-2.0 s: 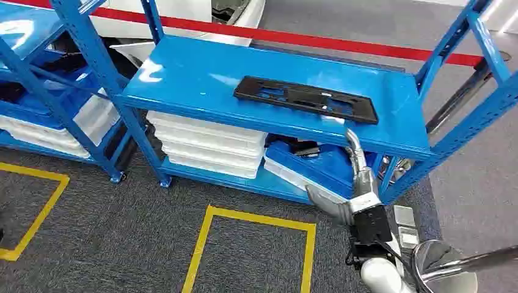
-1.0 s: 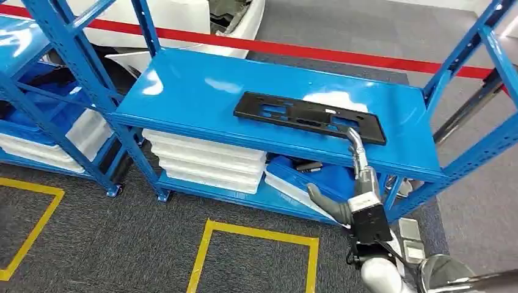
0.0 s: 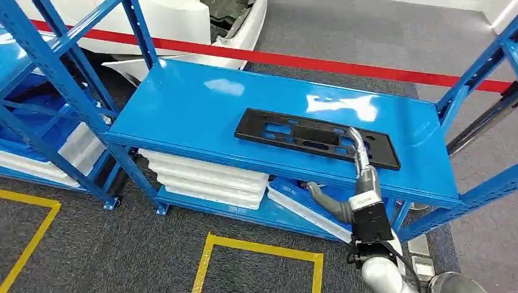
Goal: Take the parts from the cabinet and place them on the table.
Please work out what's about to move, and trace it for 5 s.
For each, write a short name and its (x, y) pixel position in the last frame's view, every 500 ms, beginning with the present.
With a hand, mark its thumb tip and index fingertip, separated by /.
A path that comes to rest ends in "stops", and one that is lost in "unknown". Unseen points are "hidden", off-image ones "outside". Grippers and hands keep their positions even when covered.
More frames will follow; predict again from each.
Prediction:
black license plate holder: (317, 138) (318, 151) (318, 156) (317, 164) (322, 170) (325, 177) (312, 179) (324, 184) (320, 184) (316, 183) (315, 182)
right robot hand: (310, 184)/(351, 129) (320, 187)/(363, 132) (310, 183)/(350, 129) (314, 184)/(355, 129) (312, 184)/(352, 130) (316, 186)/(358, 133) (307, 186)/(344, 132) (308, 191)/(338, 141) (303, 189)/(320, 149) (298, 186)/(302, 156) (296, 186)/(295, 160)

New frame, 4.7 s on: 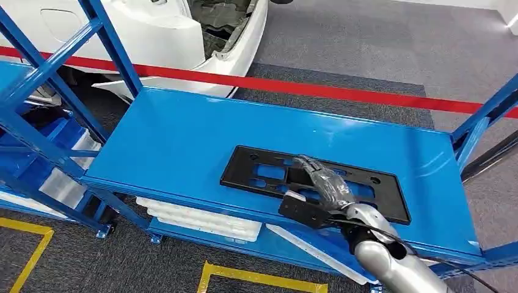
black license plate holder: (315, 183) (316, 181) (316, 179) (316, 178) (316, 178) (317, 177) (318, 175) (318, 173) (319, 173) (324, 169) (330, 151)
right robot hand: (296, 185)/(295, 159) (296, 186)/(295, 161) (296, 187)/(295, 163) (296, 187)/(294, 163) (294, 184)/(295, 162) (297, 182)/(300, 157) (304, 182)/(306, 153) (311, 183)/(312, 153) (314, 184)/(315, 166) (316, 179)/(320, 166) (324, 162)/(330, 152)

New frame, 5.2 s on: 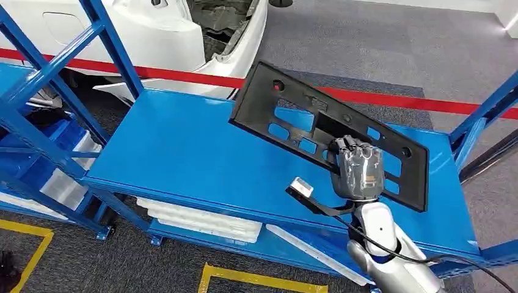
black license plate holder: (332, 136) (325, 111) (312, 110) (306, 115) (303, 118) (301, 118) (304, 123) (297, 123) (297, 124) (298, 125) (299, 127)
right robot hand: (330, 151)/(334, 142) (331, 137)/(338, 127) (324, 138)/(333, 125) (319, 143)/(328, 132) (315, 145)/(324, 133) (314, 145)/(324, 133) (317, 149)/(328, 138) (312, 148)/(321, 137) stops

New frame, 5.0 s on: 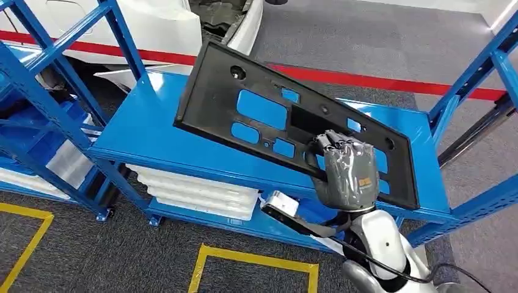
black license plate holder: (299, 127) (301, 128) (303, 129) (306, 129) (309, 129) (307, 129) (309, 130) stops

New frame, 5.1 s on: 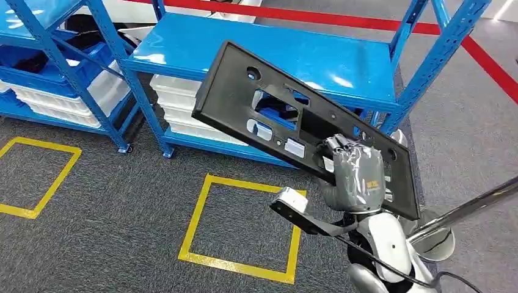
black license plate holder: (310, 131) (293, 120) (305, 116) (304, 115) (305, 118) (309, 121) (300, 122) (309, 124) (306, 123) stops
robot's right hand: (334, 156) (335, 155) (342, 155) (343, 155) (343, 154) (342, 156) (341, 156) (342, 158) stops

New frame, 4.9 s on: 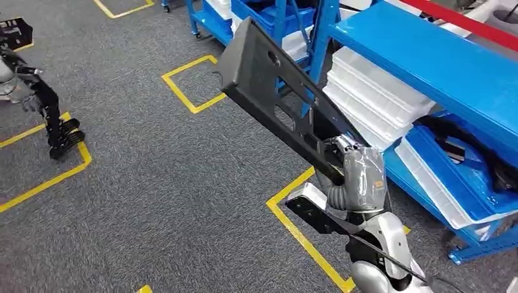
black license plate holder: (300, 121) (315, 120) (309, 119) (317, 121) (307, 122) (306, 122) (306, 122) (316, 125) (308, 124) stops
right robot hand: (319, 152)/(329, 141) (330, 154)/(340, 142) (324, 151)/(335, 140) (331, 154)/(342, 143) (324, 151)/(334, 140) (323, 151)/(334, 140) (323, 151)/(333, 140) (331, 155)/(342, 143) (324, 152)/(333, 141) stops

